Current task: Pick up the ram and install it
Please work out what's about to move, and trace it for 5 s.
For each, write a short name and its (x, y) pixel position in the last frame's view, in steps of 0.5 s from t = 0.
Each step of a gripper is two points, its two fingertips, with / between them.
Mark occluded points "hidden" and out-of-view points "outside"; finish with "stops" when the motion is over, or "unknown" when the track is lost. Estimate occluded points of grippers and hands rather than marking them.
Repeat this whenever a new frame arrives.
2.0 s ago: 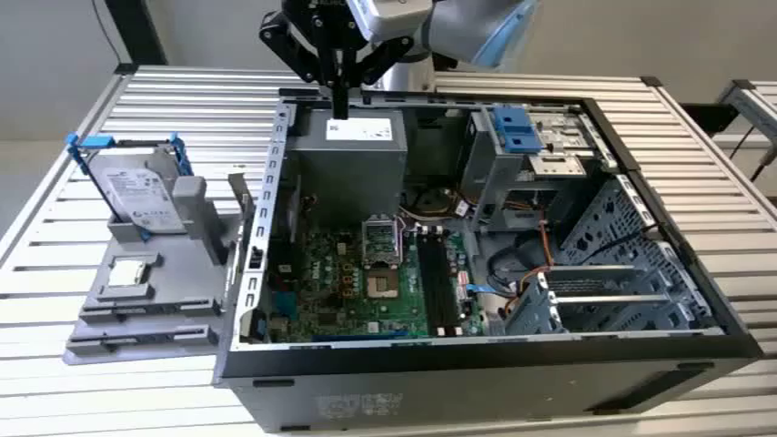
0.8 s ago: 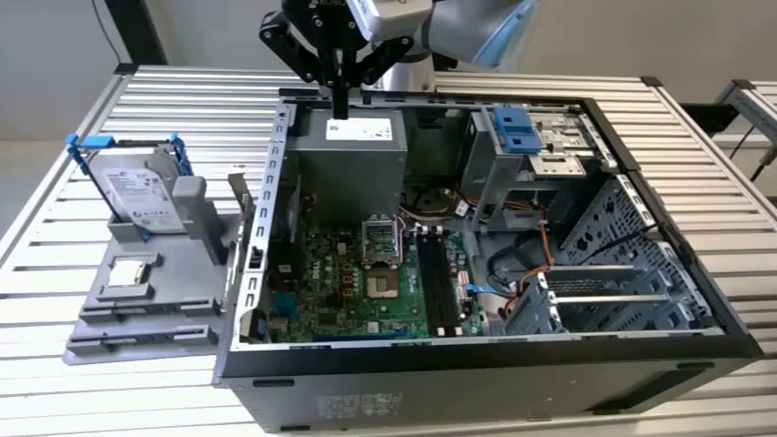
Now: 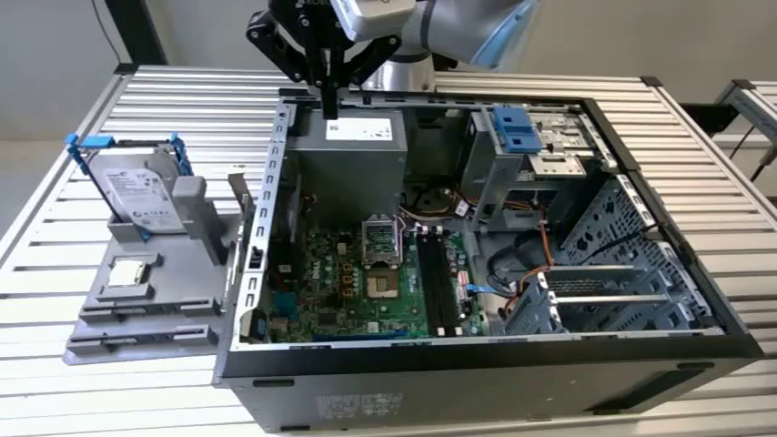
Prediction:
black robot gripper: (327, 118)/(335, 118) (314, 118)/(323, 118) (302, 118)/(311, 118) (290, 118)/(299, 118) (279, 118)/(288, 118) (270, 118)/(279, 118) (261, 118)/(270, 118) (253, 118)/(262, 118) (246, 118)/(254, 118) (234, 118)/(243, 118) (220, 118)/(229, 118)

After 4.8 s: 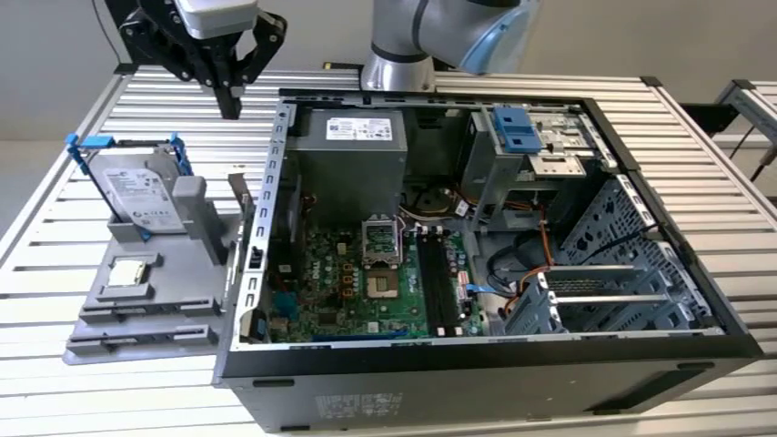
black robot gripper: (226, 118)/(236, 118) (211, 118)/(220, 118) (196, 118)/(205, 118) (181, 118)/(191, 118) (167, 118)/(176, 118) (152, 118)/(162, 118) (143, 118)/(153, 118) (135, 118)/(145, 118) (126, 118)/(136, 118) (116, 118)/(126, 118) (107, 118)/(117, 118)

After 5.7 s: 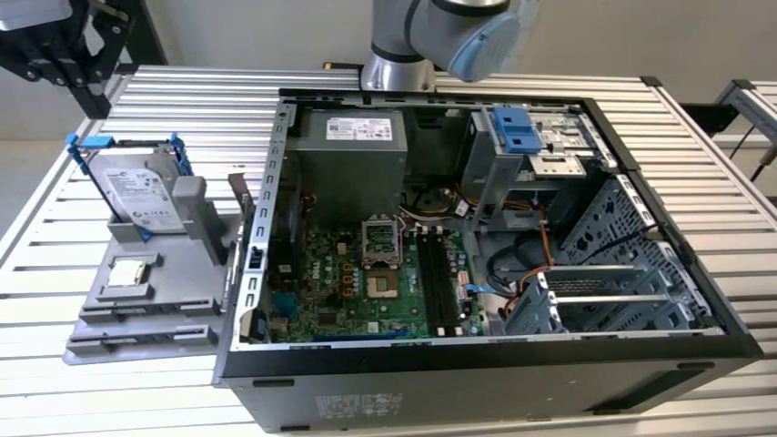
black robot gripper: (93, 118)/(103, 118) (89, 120)/(99, 120) (85, 122)/(95, 122) (81, 123)/(91, 123) (77, 126)/(87, 126) (73, 133)/(82, 133) (66, 141)/(76, 141) (59, 149)/(69, 149) (51, 160)/(62, 160) (44, 171)/(54, 171) (36, 181)/(47, 181)

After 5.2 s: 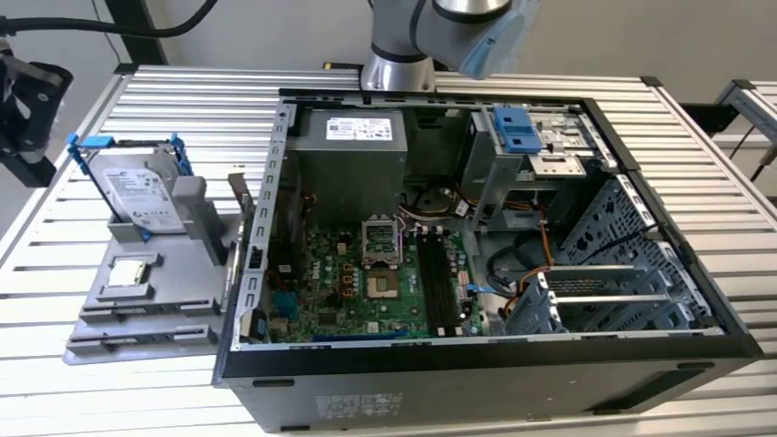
black robot gripper: (33, 186)/(44, 186) (24, 198)/(36, 198) (16, 211)/(28, 211) (10, 220)/(22, 220) (5, 227)/(17, 227) stops

